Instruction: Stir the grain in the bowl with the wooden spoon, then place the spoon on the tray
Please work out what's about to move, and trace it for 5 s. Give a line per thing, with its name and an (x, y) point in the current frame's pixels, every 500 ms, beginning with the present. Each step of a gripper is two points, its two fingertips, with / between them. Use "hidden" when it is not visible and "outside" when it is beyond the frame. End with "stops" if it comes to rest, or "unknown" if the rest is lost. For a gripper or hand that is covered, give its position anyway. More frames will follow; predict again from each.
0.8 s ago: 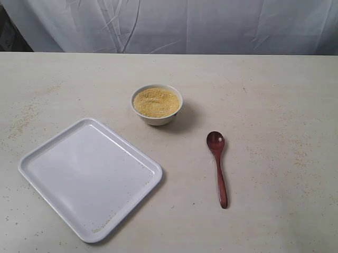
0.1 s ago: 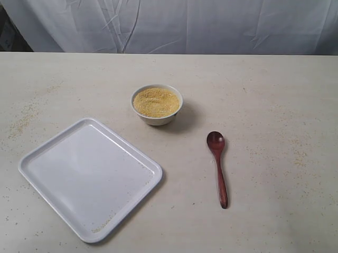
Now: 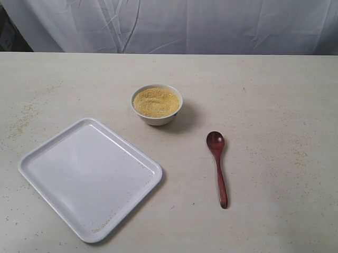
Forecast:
dark wooden spoon: (219, 169) (219, 169) (208, 140) (198, 111) (190, 88) hidden hidden hidden hidden hidden (179, 65)
black robot gripper: outside (311, 82)/(308, 77) (264, 84)/(264, 78) (218, 85)/(220, 80) (178, 89)/(182, 83) (165, 101)/(167, 94) (154, 108)/(155, 101) (154, 104)/(155, 97) (159, 103)/(160, 96) (170, 74)/(173, 67) (168, 62)/(174, 54)

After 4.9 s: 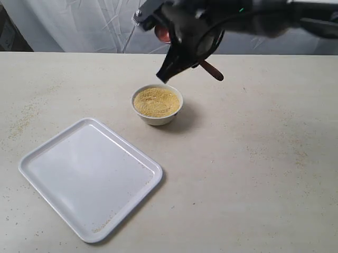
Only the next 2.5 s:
dark wooden spoon: (187, 53) (145, 113) (103, 173) stops
black robot gripper: (179, 52)/(184, 45) (123, 105)/(135, 93) (68, 159)/(86, 141) outside outside outside

